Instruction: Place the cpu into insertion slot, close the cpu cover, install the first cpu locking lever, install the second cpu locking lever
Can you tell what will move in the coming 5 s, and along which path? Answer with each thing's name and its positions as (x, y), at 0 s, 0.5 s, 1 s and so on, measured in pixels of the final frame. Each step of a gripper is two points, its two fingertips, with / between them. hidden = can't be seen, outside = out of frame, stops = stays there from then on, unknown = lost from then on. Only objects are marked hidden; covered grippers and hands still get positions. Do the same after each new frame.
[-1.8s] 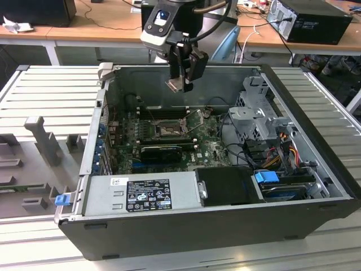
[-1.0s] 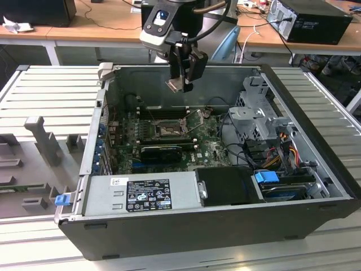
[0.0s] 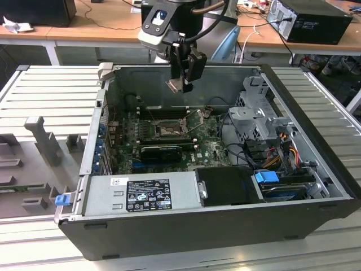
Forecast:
silver CPU chip: (179, 84) (179, 84) (179, 85) (179, 85) (180, 85) (180, 86) (180, 87) (180, 88) (180, 90) stops
gripper: (186, 93)/(177, 82) (186, 93)/(177, 82) (186, 94)/(177, 82) (186, 94)/(178, 82) (185, 94)/(178, 82) (185, 95)/(179, 83) (184, 96)/(180, 84) (184, 97)/(181, 85) (184, 99)/(181, 87) stops

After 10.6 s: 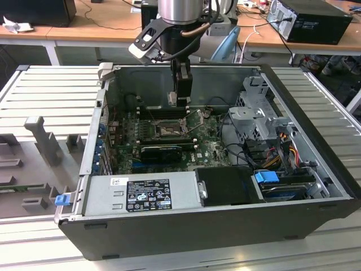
silver CPU chip: (179, 98) (179, 99) (179, 100) (178, 101) (178, 104) (177, 106) (177, 109) (177, 111) (175, 113) (172, 115) (172, 117)
gripper: (181, 108)/(179, 95) (181, 108)/(178, 96) (181, 110)/(178, 97) (180, 111)/(178, 98) (180, 112)/(178, 100) (180, 114)/(177, 101) (179, 116)/(177, 103) (179, 121)/(176, 108) (178, 123)/(176, 111) (174, 125)/(172, 113) (172, 126)/(170, 114)

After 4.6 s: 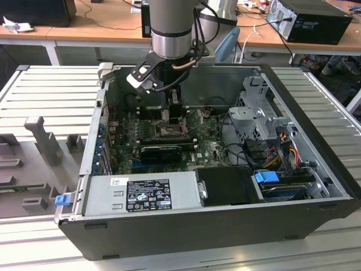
silver CPU chip: (172, 116) (172, 117) (171, 119) (171, 122) (170, 124) (170, 125) stops
gripper: (173, 125)/(171, 113) (172, 126)/(170, 114) (172, 129)/(170, 117) (172, 131)/(169, 119) (171, 133)/(169, 122) (171, 134)/(169, 122) (171, 135)/(169, 123) stops

